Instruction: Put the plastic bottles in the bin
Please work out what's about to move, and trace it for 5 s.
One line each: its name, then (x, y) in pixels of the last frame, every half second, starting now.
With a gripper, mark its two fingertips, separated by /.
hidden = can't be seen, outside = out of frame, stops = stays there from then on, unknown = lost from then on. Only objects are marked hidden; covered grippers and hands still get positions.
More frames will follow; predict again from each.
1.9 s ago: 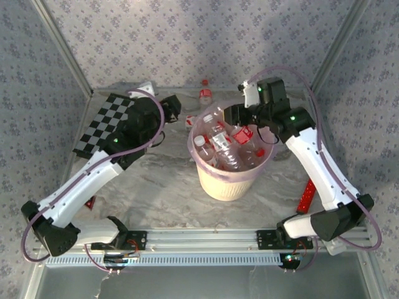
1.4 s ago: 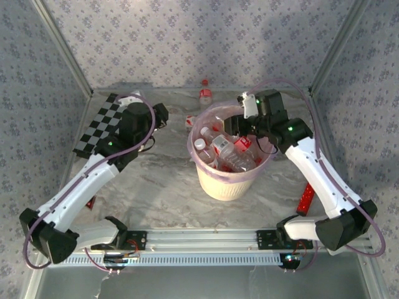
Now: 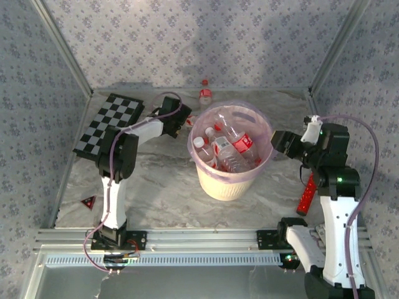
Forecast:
cream bin with pink liner: (231, 149) (231, 149) (231, 149) (231, 149) (231, 149) (231, 149) (231, 149) (231, 150) (226, 152) (210, 153) (195, 153)
clear bottle with white cap: (196, 123) (186, 114) (177, 104) (182, 105) (209, 122) (224, 135) (228, 144) (230, 147) (225, 148) (210, 149) (195, 149)
clear bottle with white cap: (229, 153) (229, 153) (229, 153) (229, 153) (229, 153) (228, 155) (228, 157) (229, 159) (224, 160) (210, 163) (196, 165)
clear bottle with red label: (238, 137) (238, 137) (238, 137) (238, 137) (238, 137) (238, 138) (239, 139) (240, 140) (233, 139) (215, 137) (197, 134)
clear bottle with white cap: (207, 155) (207, 155) (207, 155) (207, 155) (207, 155) (207, 155) (207, 155) (207, 155) (203, 158) (190, 163) (177, 168)
robot's left gripper: (178, 130)/(187, 113) (180, 128)/(187, 112) (176, 124)/(180, 115) (142, 77)/(147, 67) (205, 112)/(215, 107) (205, 126)/(229, 120) (176, 101)/(193, 96) (177, 105)/(191, 102) (177, 111)/(193, 109) (175, 109)/(192, 109) (141, 110)/(157, 105)
robot's right gripper: (274, 135)/(287, 139) (273, 141)/(285, 146) (271, 142)/(283, 148) (273, 129)/(285, 135) (266, 115)/(278, 121) (246, 115)/(260, 117) (222, 137)/(233, 131) (225, 142)/(235, 137) (240, 127)/(257, 122) (264, 148)/(275, 150) (241, 144)/(250, 146)

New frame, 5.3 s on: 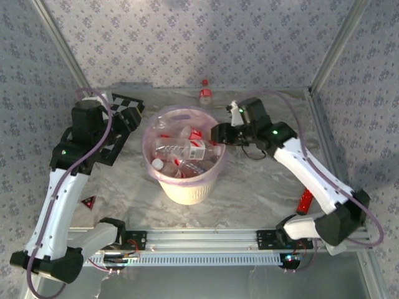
cream bin with pink liner: (185, 154) (181, 154) (176, 154) stops
clear bottle with white cap: (186, 149) (182, 149) (178, 148) (176, 148) (176, 148) (176, 148) (176, 148) (176, 148) (174, 148) (167, 144) (169, 145)
red-capped Coca-Cola bottle: (205, 96) (205, 96) (205, 96) (205, 96) (206, 97) (226, 100) (243, 72) (174, 111) (173, 114) (167, 120) (172, 124)
clear bottle with white cap: (188, 167) (185, 166) (181, 166) stops
clear bottle with red label: (186, 133) (182, 133) (177, 133) (176, 133) (176, 133) (176, 133) (176, 133) (176, 133) (172, 132) (162, 127) (164, 129)
robot's left gripper: (121, 119)/(137, 113) (118, 132)/(132, 124) (127, 128)/(140, 120) (128, 128)/(140, 119) (127, 127)/(139, 117) (128, 126)/(139, 116) (123, 104)/(135, 95) (127, 87)/(140, 79) (127, 85)/(140, 77) (136, 91)/(148, 84) (140, 95)/(149, 91)
robot's right gripper: (211, 135)/(220, 137) (203, 111)/(217, 112) (225, 100)/(244, 106) (196, 102)/(213, 105) (204, 112)/(216, 114) (225, 116)/(235, 118) (243, 101)/(254, 100) (187, 138)/(194, 129) (189, 139)/(197, 130) (181, 146)/(189, 137) (182, 154)/(192, 139)

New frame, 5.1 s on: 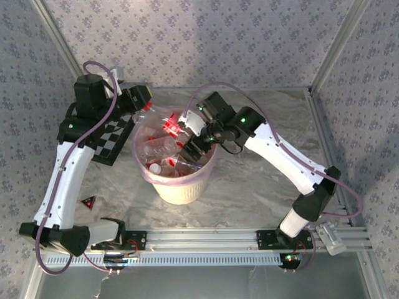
cream bin with pink liner: (175, 154) (178, 155) (178, 155) (178, 155) (179, 155) (180, 155) (180, 155) (180, 155) (182, 154) stops
clear bottle with white cap: (170, 145) (175, 146) (175, 146) (176, 147) (178, 147) (178, 147) (178, 145) (179, 143) (181, 142) stops
red-capped Coca-Cola bottle: (173, 125) (184, 121) (182, 122) (180, 123) (178, 130) (177, 140) (179, 153) (180, 163) (180, 162) stops
clear bottle with red label: (164, 129) (165, 130) (163, 131) (161, 130) (164, 128) (166, 126) (166, 126) (167, 126) (171, 126) (174, 125) (175, 125)
clear bottle with white cap: (166, 173) (170, 174) (170, 174) (171, 174) (172, 174) (173, 174) (173, 174) (173, 174) (175, 173) stops
robot's left gripper: (141, 96)/(150, 92) (145, 98)/(153, 95) (144, 99)/(153, 96) (141, 95)/(151, 92) (135, 93)/(146, 90) (131, 99)/(141, 95) (135, 102)/(144, 98) (132, 103)/(142, 99) (142, 110)/(149, 106) (143, 112)/(152, 108) (108, 102)/(131, 95)
robot's right gripper: (183, 153)/(194, 138) (185, 130)/(195, 118) (183, 132)/(195, 121) (185, 132)/(193, 124) (184, 136)/(186, 123) (187, 158)/(182, 140) (186, 148)/(183, 126) (182, 154)/(181, 142) (182, 152)/(182, 140) (182, 143)/(184, 127) (223, 103)/(236, 89)

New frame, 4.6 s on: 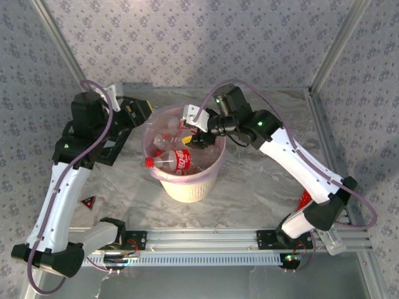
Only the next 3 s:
robot's left gripper: (140, 110)/(150, 106) (102, 109)/(127, 101) (90, 151)/(113, 141) (102, 154)/(123, 146) (105, 147)/(126, 142) (109, 148)/(130, 144) (109, 145)/(130, 141)
robot's right gripper: (184, 139)/(186, 122) (237, 101)/(253, 90) (263, 140)/(286, 140) (266, 147)/(288, 150) (270, 138)/(292, 141) (267, 144)/(288, 145) (266, 142)/(288, 143)

